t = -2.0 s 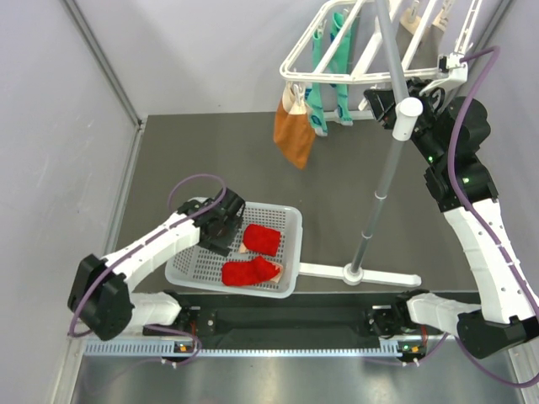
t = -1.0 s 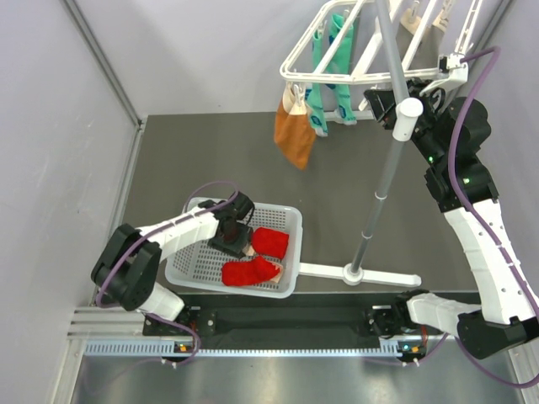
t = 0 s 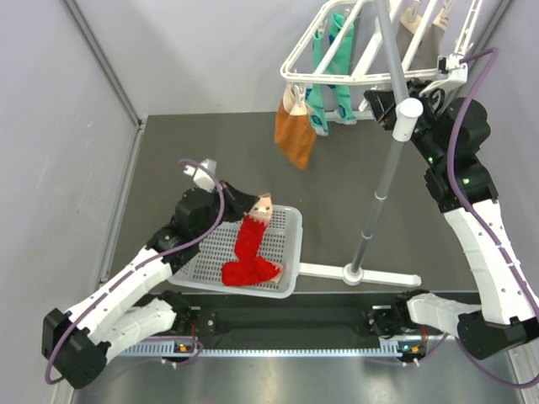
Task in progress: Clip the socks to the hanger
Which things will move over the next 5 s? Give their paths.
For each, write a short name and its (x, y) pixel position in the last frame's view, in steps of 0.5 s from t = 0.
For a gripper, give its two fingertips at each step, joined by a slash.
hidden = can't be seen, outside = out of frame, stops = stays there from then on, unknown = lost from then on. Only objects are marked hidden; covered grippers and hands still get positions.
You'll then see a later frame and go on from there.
red sock with beige cuff: (253, 229) (303, 194) (326, 166) (336, 166) (339, 162) (340, 161) (339, 159) (341, 154) (335, 149) stops
white plastic clip hanger: (387, 37) (386, 37) (384, 36) (378, 37) (376, 39) (376, 40) (376, 41) (375, 42) (374, 42) (369, 43) (366, 45)
robot's left gripper: (257, 198)/(257, 198) (305, 166)/(305, 166) (332, 131)/(332, 131) (341, 127)/(341, 127) (343, 118)/(343, 118) (346, 119)/(346, 119) (347, 117)/(347, 117) (347, 115)/(347, 115) (347, 112)/(347, 112) (346, 108)/(346, 108) (345, 105)/(345, 105)
robot's right gripper: (368, 93)/(372, 93) (366, 93)/(370, 93) (364, 94)/(367, 94) (360, 98)/(364, 97) (359, 102)/(362, 101) (359, 102)/(362, 102) (357, 105)/(361, 105) (357, 108)/(360, 107) (357, 109)/(360, 108) (344, 126)/(355, 122) (352, 140)/(378, 139)

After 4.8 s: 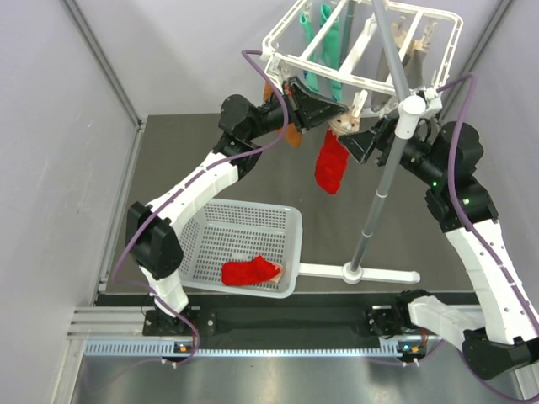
red sock with beige cuff: (335, 152) (331, 144) (325, 137) (319, 135) (318, 138) (318, 137) (324, 136) (332, 135) (328, 134) (330, 133) (332, 133)
red sock with beige cuff: (251, 272) (251, 272) (251, 272) (251, 272) (251, 272) (251, 272) (251, 272) (251, 272) (251, 272) (251, 272) (261, 237)
white plastic clip hanger: (364, 45) (371, 45) (379, 44) (377, 44) (374, 45) (377, 45) (380, 44) (384, 43) (390, 41) stops
robot's left gripper: (346, 107)/(346, 107) (330, 97)/(330, 97) (317, 92)/(317, 92) (315, 93)/(315, 93) (314, 91)/(314, 91) (313, 91)/(314, 91) (311, 91)/(314, 92) (286, 116)/(298, 121) (259, 231)/(271, 230) (252, 266)/(269, 266) (262, 240)/(262, 240)
robot's right gripper: (341, 137)/(363, 133) (383, 132)/(410, 132) (379, 114)/(392, 112) (358, 101)/(378, 94) (352, 97)/(367, 91) (357, 91)/(366, 87) (362, 89)/(364, 88) (362, 92)/(364, 91) (362, 95)/(364, 95) (361, 100)/(363, 99) (360, 101)/(362, 101)

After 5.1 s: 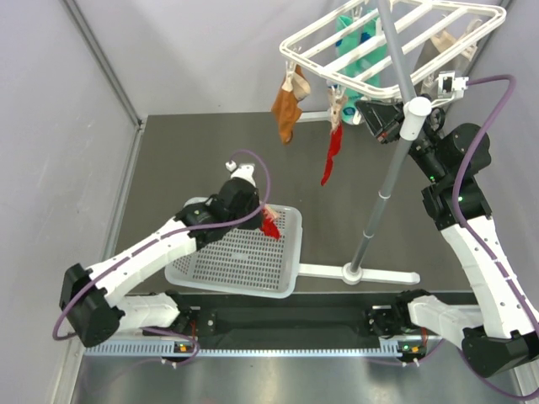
red sock with beige cuff: (265, 222) (251, 253) (251, 253) (252, 253) (263, 240) (299, 207) (334, 178) (347, 166) (344, 165) (343, 161) (338, 159)
robot's left gripper: (262, 219)/(262, 219) (236, 254)/(255, 253) (248, 236)/(258, 236) (250, 247)/(257, 247) (261, 234)/(261, 234) (310, 202)/(310, 202) (338, 163)/(338, 163) (351, 148)/(351, 148) (349, 148)/(349, 148) (348, 144)/(348, 144) (341, 141)/(341, 141)

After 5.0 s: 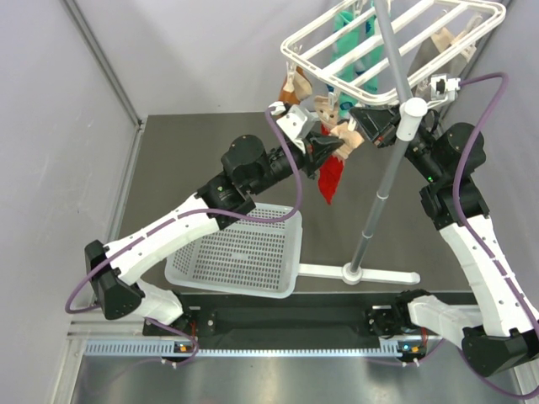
red sock with beige cuff: (328, 138) (328, 138) (328, 137) (328, 136) (328, 136) (328, 136) (327, 135) (321, 129) (325, 129) stops
red sock with beige cuff: (338, 159) (339, 163) (337, 162) (336, 163) (340, 161) (344, 158) (345, 152) (349, 140) (352, 139) (355, 142) (357, 145)
white plastic clip hanger: (392, 44) (392, 43) (393, 41) (393, 41) (393, 41) (393, 42) (389, 44) (380, 45) stops
robot's left gripper: (341, 141)/(341, 141) (342, 149)/(342, 149) (342, 149)/(342, 149) (340, 150)/(340, 150) (345, 144)/(345, 144) (348, 142)/(348, 142) (349, 139)/(349, 139) (338, 130)/(360, 148) (296, 137)/(320, 152) (251, 179)/(274, 185) (230, 218)/(249, 216)
robot's right gripper: (354, 109)/(356, 109) (354, 108)/(356, 108) (353, 108)/(354, 108) (352, 108)/(354, 108) (352, 108)/(354, 108) (353, 108)/(354, 108) (350, 112)/(358, 112) (357, 120)/(381, 122) (387, 136)/(421, 140) (381, 183)/(414, 191) (371, 203)/(398, 214)

